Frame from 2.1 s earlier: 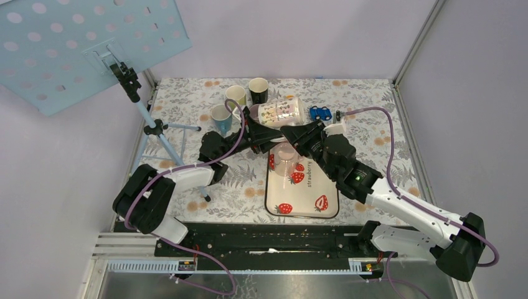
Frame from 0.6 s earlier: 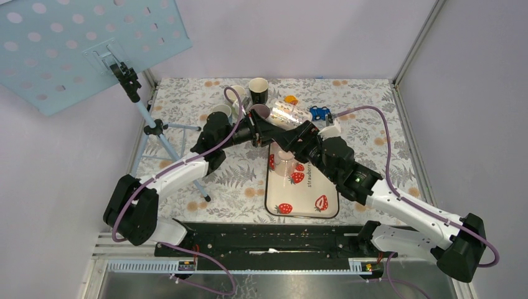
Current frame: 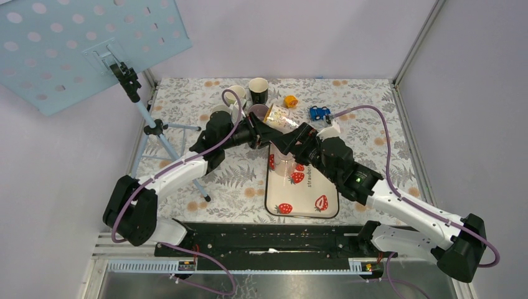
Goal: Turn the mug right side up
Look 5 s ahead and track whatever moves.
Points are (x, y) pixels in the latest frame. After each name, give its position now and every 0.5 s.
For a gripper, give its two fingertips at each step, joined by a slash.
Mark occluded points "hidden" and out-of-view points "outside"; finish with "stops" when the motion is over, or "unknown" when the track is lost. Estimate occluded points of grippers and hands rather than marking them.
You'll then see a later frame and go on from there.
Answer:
white floral mug with orange interior: (283, 121) (273, 117) (264, 115) (256, 119) (247, 123) (242, 129) (242, 134) (240, 133) stops
robot's left gripper: (282, 136)/(283, 133) (274, 132)/(276, 130) (260, 130)/(263, 128) (245, 135)/(248, 133) (240, 137)/(244, 136) (240, 141)/(244, 140) (240, 146)/(245, 145) (240, 146)/(244, 146) (241, 143)/(245, 143) (241, 140)/(245, 140) (239, 140)/(248, 139)
robot's right gripper: (272, 138)/(287, 146) (275, 139)/(291, 146) (279, 135)/(299, 139) (293, 131)/(314, 138) (300, 137)/(320, 145) (300, 139)/(319, 146) (299, 141)/(318, 148) stops

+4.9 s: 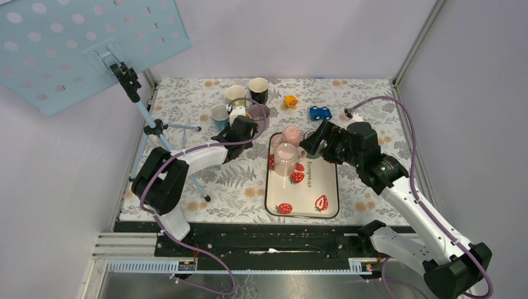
robot's left gripper: (240, 140)/(247, 139) (235, 137)/(251, 135) (230, 132)/(253, 129) (231, 132)/(254, 130) stops
robot's right gripper: (301, 143)/(320, 150) (301, 144)/(320, 150) (299, 146)/(318, 151) (283, 142)/(301, 145) (279, 140)/(297, 142) (278, 142)/(296, 143) (279, 143)/(297, 143) (280, 147)/(299, 147) (286, 151)/(305, 152) (282, 140)/(302, 141) (282, 142)/(301, 143)

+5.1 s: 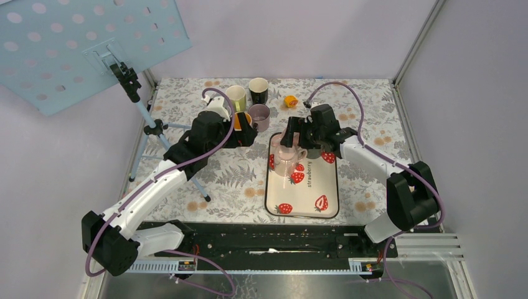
robot's left gripper: (234, 133)/(256, 132) (234, 133)/(256, 132) (235, 134)/(257, 133) (235, 134)/(257, 133) (236, 134)/(258, 133) (235, 134)/(257, 133) (236, 134)/(257, 134) (236, 134)/(258, 134) (237, 135)/(258, 135) (243, 145)/(262, 143) (242, 150)/(257, 145)
robot's right gripper: (282, 143)/(301, 144) (285, 154)/(304, 154) (280, 168)/(298, 167) (283, 175)/(305, 170) (287, 184)/(303, 178) (287, 183)/(300, 179) (292, 184)/(302, 181) (291, 184)/(299, 182) (293, 184)/(298, 182) (296, 182)/(301, 180) (292, 171)/(297, 170)

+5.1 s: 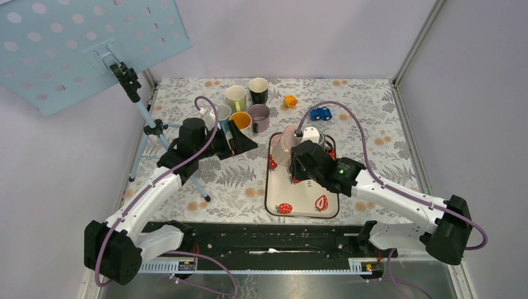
large iridescent pink mug: (285, 148) (294, 121) (290, 112) (288, 111) (288, 109) (287, 108) (287, 106) (288, 108) (290, 113) (286, 120) (275, 129)
robot's left gripper: (243, 150)/(257, 145) (256, 145)/(265, 138) (270, 145)/(274, 135) (282, 142)/(281, 132) (288, 137)/(285, 129) (288, 132)/(286, 128) (288, 130)/(286, 127) (288, 131)/(288, 128) (286, 135)/(287, 133) (281, 137)/(283, 135) (273, 144)/(275, 142)
robot's right gripper: (291, 168)/(296, 167) (291, 137)/(296, 137) (286, 125)/(290, 127) (284, 125)/(286, 126) (284, 124)/(286, 126) (284, 122)/(285, 124) (285, 122)/(286, 124) (285, 122)/(288, 126) (283, 125)/(289, 133) (282, 133)/(292, 142) (283, 137)/(294, 146)

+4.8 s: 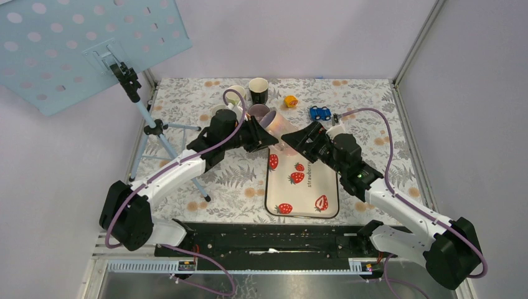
large iridescent pink mug: (280, 127) (267, 132) (247, 143) (227, 151) (219, 152) (219, 149) (222, 146) stops
robot's left gripper: (275, 142)/(278, 140) (264, 146)/(267, 145) (243, 156)/(247, 155) (225, 168)/(229, 166) (220, 164)/(224, 163) (222, 162)/(226, 161) (226, 158)/(230, 157) (226, 158)/(234, 156) (220, 161)/(238, 155) (218, 154)/(240, 148) (233, 142)/(256, 141)
robot's right gripper: (282, 136)/(294, 145) (282, 137)/(296, 146) (284, 141)/(300, 147) (287, 145)/(304, 150) (290, 146)/(308, 150) (290, 146)/(309, 149) (290, 146)/(308, 150) (290, 147)/(308, 150) (290, 148)/(309, 151) (293, 147)/(314, 150) (307, 136)/(329, 142)

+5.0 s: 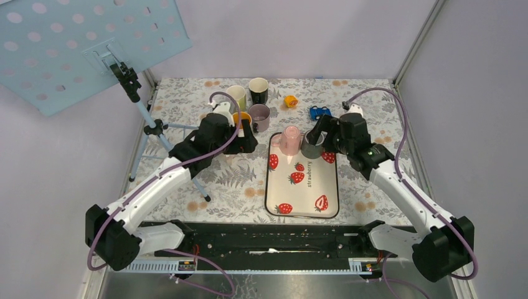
small pink mug: (290, 140) (290, 140) (290, 140) (290, 140) (290, 141) (290, 143) (288, 149) (286, 155) stops
robot's left gripper: (234, 143)/(257, 142) (262, 132)/(281, 140) (282, 124)/(297, 137) (287, 128)/(299, 144) (288, 130)/(297, 147) (288, 135)/(296, 150) (283, 143)/(295, 155) (285, 145)/(298, 161) stops
robot's right gripper: (308, 135)/(329, 141) (313, 132)/(334, 139) (323, 134)/(344, 141) (323, 136)/(345, 143) (322, 140)/(344, 147) (322, 143)/(343, 149) (319, 148)/(340, 154) stops

